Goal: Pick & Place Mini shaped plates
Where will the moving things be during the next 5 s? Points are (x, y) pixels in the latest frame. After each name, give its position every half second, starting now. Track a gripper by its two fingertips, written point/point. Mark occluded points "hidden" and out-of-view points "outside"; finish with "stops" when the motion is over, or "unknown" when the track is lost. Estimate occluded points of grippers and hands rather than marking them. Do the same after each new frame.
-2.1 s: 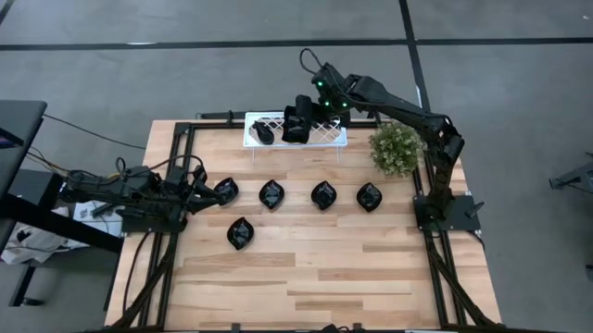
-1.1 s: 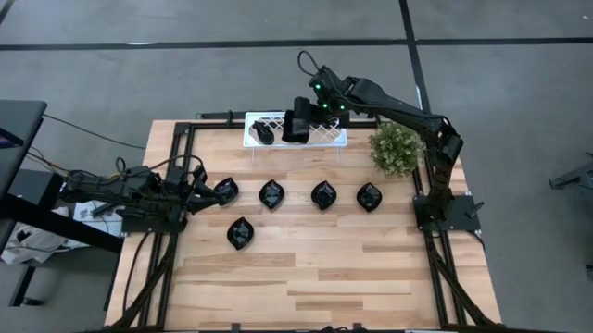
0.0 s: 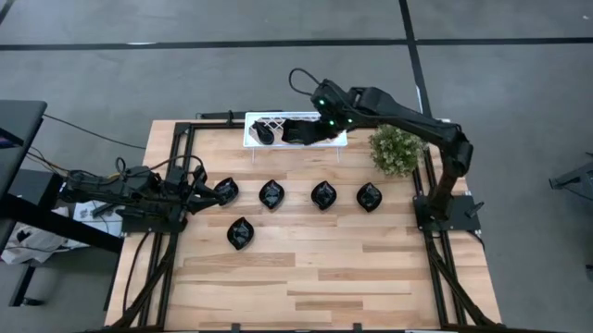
robot's left gripper: (222, 196)/(220, 201) (222, 196)/(220, 201) (221, 196)/(219, 201) (225, 192)/(223, 196) (241, 194)/(240, 198) (254, 192)/(255, 195) (220, 186)/(224, 186) (216, 180)/(220, 181) (209, 186)/(218, 187) (209, 187)/(218, 188) (211, 191)/(220, 192)
robot's right gripper: (311, 137)/(311, 137) (328, 166)/(329, 165) (338, 159)/(338, 159) (347, 180)/(347, 180) (359, 176)/(359, 176) (367, 174)/(367, 174) (372, 173)/(372, 173) stops

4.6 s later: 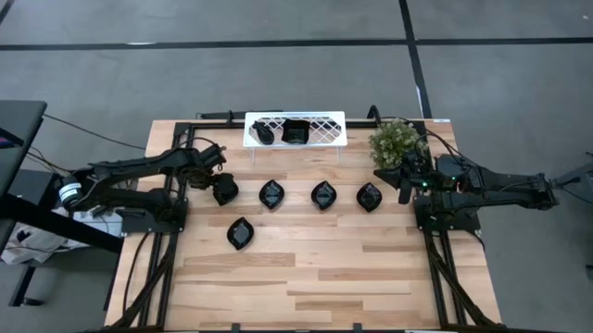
black leaf-shaped mini plate: (225, 191) (225, 191) (225, 191) (229, 188) (243, 182) (257, 176) (274, 174) (289, 171) (296, 171) stops
robot's left gripper: (210, 186)/(219, 188) (214, 190)/(223, 191) (216, 189)/(222, 190) (220, 188)/(220, 188) (223, 182)/(224, 182) (244, 174)/(244, 174) (266, 176)/(266, 176) (280, 170)/(280, 170) (288, 169)/(288, 170) (285, 166)/(285, 166) (284, 164)/(284, 164)
robot's right gripper: (372, 173)/(372, 173) (372, 173)/(372, 173) (372, 173)/(372, 173) (372, 173)/(372, 173) (371, 173)/(371, 173) (361, 176)/(361, 176) (342, 182)/(342, 182) (331, 181)/(331, 181) (321, 176)/(321, 174) (313, 173)/(315, 168) (304, 170)/(306, 165)

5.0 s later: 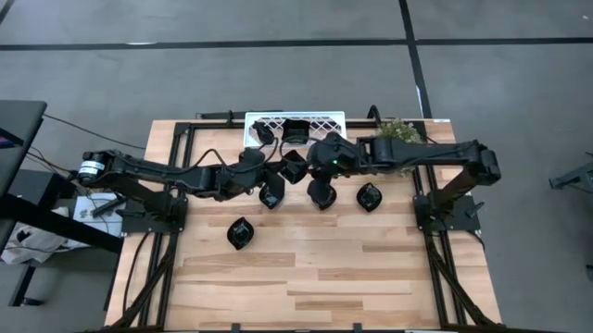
black leaf-shaped mini plate: (294, 168) (294, 168) (293, 168) (292, 170) (292, 171) (292, 171) (294, 172) (300, 171) (316, 150) (326, 126) (327, 126)
robot's left gripper: (284, 164)/(284, 164) (283, 165)/(284, 165) (283, 165)/(284, 165) (283, 166)/(283, 166) (283, 167)/(283, 168) (283, 167)/(283, 167) (283, 166)/(285, 167) (276, 160)/(285, 168) (260, 160)/(270, 170) (253, 160)/(263, 170) (253, 160)/(263, 170)
robot's right gripper: (304, 171)/(306, 166) (307, 167)/(309, 163) (304, 161)/(306, 156) (298, 164)/(300, 159) (298, 163)/(300, 160) (299, 161)/(299, 161) (300, 162)/(300, 162) (304, 162)/(304, 162) (321, 140)/(321, 140) (335, 114)/(335, 114) (332, 118)/(332, 118)

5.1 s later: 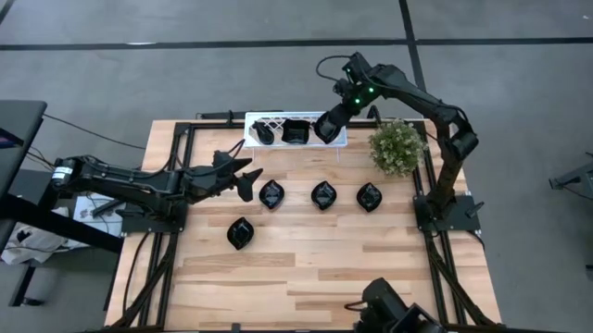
robot's left gripper: (253, 160)/(263, 170) (254, 160)/(263, 170) (254, 160)/(263, 170) (254, 160)/(263, 169) (254, 159)/(263, 169) (254, 159)/(263, 169) (256, 163)/(265, 173) (259, 166)/(266, 177) (262, 174)/(268, 184) (231, 224)/(241, 226) (221, 224)/(234, 224)
robot's right gripper: (332, 119)/(332, 119) (331, 120)/(331, 120) (330, 122)/(330, 122) (330, 122)/(332, 120) (333, 120)/(335, 117) (348, 134)/(350, 131) (356, 179)/(356, 175) (367, 185)/(367, 181) (382, 182)/(381, 179) (392, 177)/(391, 174) (391, 179)/(390, 176)

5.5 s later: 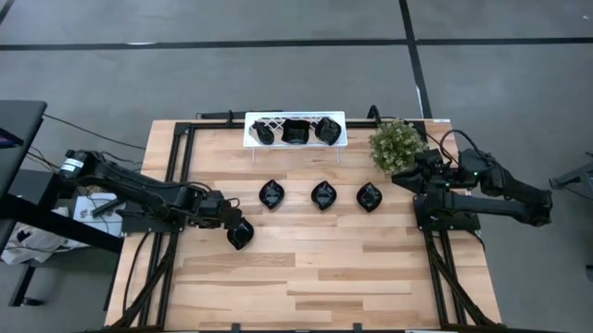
black leaf-shaped mini plate: (241, 233) (241, 233) (244, 229) (251, 219) (264, 201) (286, 179) (301, 169) (305, 163) (307, 159) stops
robot's left gripper: (220, 226)/(233, 226) (227, 227)/(239, 227) (231, 227)/(237, 227) (238, 223)/(238, 223) (257, 195)/(257, 195) (277, 174)/(277, 174) (290, 163)/(290, 163) (298, 153)/(298, 153) stops
robot's right gripper: (390, 181)/(389, 178) (390, 181)/(389, 178) (390, 181)/(389, 178) (390, 181)/(389, 178) (392, 176)/(391, 173) (373, 180)/(372, 176) (351, 178)/(350, 173) (332, 165)/(332, 160) (317, 158)/(319, 149) (309, 151)/(311, 142) (310, 149)/(312, 142)

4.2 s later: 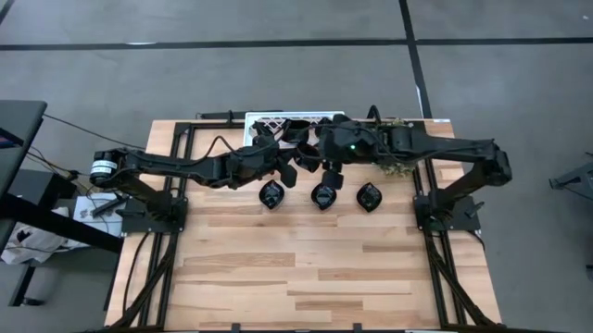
black leaf-shaped mini plate: (308, 157) (308, 157) (308, 157) (308, 156) (308, 156) (314, 147) (322, 135) (326, 128) stops
robot's left gripper: (297, 151)/(297, 151) (297, 152)/(297, 152) (297, 152)/(297, 152) (298, 152)/(298, 152) (298, 151)/(298, 151) (296, 149)/(302, 155) (289, 149)/(297, 159) (283, 163)/(290, 174) (260, 165)/(265, 175) (255, 168)/(260, 177) (255, 168)/(260, 177)
robot's right gripper: (312, 157)/(314, 146) (310, 151)/(311, 143) (311, 149)/(313, 143) (313, 147)/(313, 147) (313, 147)/(313, 147) (315, 148)/(315, 148) (325, 131)/(325, 131) (334, 111)/(334, 111) (329, 117)/(329, 117) stops

